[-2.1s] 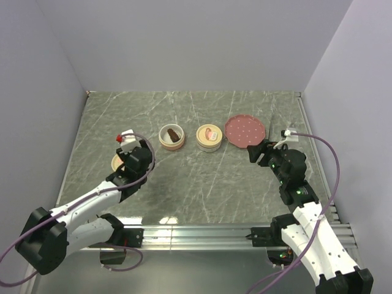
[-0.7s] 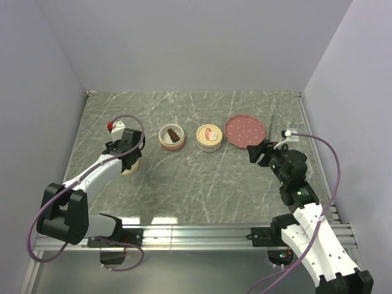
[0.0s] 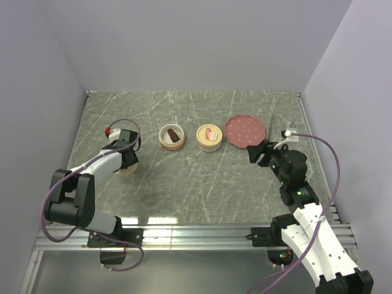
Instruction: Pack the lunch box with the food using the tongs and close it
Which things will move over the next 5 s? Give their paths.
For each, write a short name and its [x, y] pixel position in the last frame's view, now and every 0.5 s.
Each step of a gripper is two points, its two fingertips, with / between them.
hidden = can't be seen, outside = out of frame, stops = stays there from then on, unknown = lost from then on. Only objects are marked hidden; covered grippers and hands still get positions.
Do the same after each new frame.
round cream lid with pink tab: [124, 163] [125, 162] [127, 158] [132, 148] [147, 139] [161, 136] [171, 129] [172, 132] stops
robot's left gripper: [116, 167]/[129, 162] [120, 161]/[127, 158] [125, 158]/[126, 158] [128, 147]/[129, 147] [145, 144]/[146, 144] [160, 137]/[161, 136] [169, 130]/[170, 130] [170, 131]/[172, 131] stops

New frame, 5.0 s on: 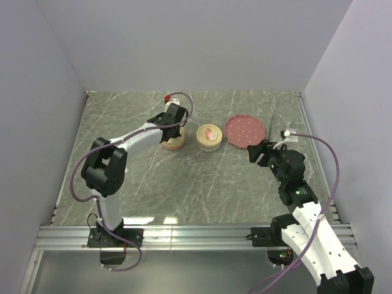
robot's left gripper: [171, 133]/[172, 133] [174, 132]/[175, 132] [170, 133]/[182, 134] [166, 137]/[183, 139] [166, 136]/[182, 137] [169, 133]/[176, 133] [174, 131]/[174, 132] [175, 129]/[176, 130] stops

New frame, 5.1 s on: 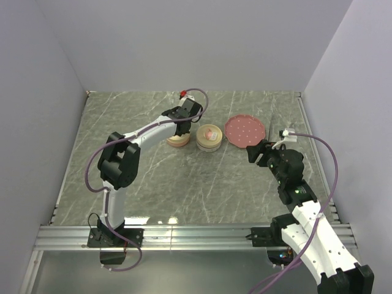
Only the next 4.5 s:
robot's left gripper: [178, 129]/[178, 129] [178, 128]/[179, 128] [175, 129]/[184, 131] [174, 130]/[184, 132] [173, 133]/[183, 134] [173, 132]/[183, 134] [172, 126]/[184, 127] [156, 130]/[170, 129] [113, 147]/[128, 138] [119, 147]/[136, 140]

